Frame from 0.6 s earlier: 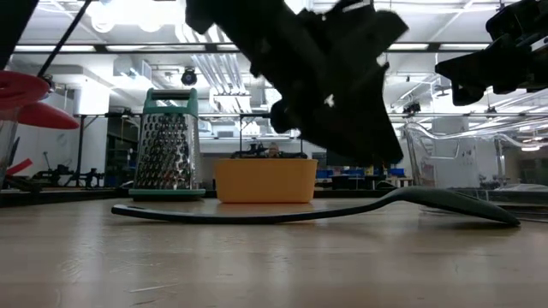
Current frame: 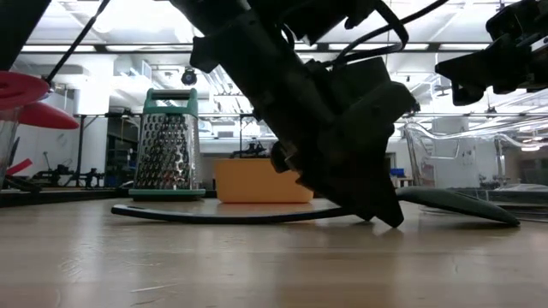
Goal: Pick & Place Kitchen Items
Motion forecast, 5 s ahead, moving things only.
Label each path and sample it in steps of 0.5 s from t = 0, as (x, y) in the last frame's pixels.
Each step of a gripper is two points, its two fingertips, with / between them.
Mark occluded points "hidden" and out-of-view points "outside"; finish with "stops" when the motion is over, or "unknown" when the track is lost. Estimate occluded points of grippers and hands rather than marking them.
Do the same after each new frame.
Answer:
black slotted spoon: (330, 210) (295, 154) (261, 99) (195, 53) (83, 21) (32, 33) (21, 74) (17, 91) stops
red plastic spoon: (14, 90) (13, 90) (13, 91) (13, 92) (13, 92) (11, 94) (8, 98) (6, 102) stops
red plastic spoon: (31, 115) (31, 115) (31, 115) (31, 115) (31, 115) (26, 116) (18, 119) stops
robot's left gripper: (368, 179)/(392, 175) (375, 176)/(384, 174) (340, 131)/(347, 129) (280, 55)/(287, 50) (126, 16)/(133, 9) (39, 62)/(49, 57) (14, 93)/(29, 88) (12, 77)/(29, 68) (119, 38)/(131, 27) (241, 58)/(241, 58) (291, 57)/(291, 57)

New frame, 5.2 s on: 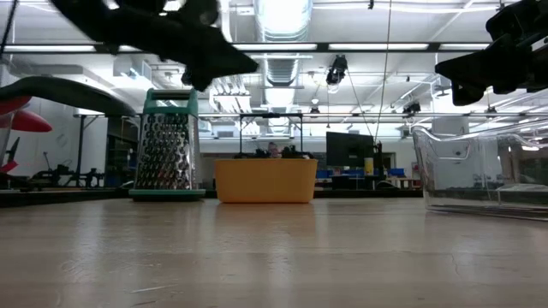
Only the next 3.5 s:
robot's left gripper: (259, 60)/(259, 60) (180, 30)/(180, 30) (150, 42)/(150, 42) (142, 52)/(142, 52) (144, 74)/(144, 74) stops

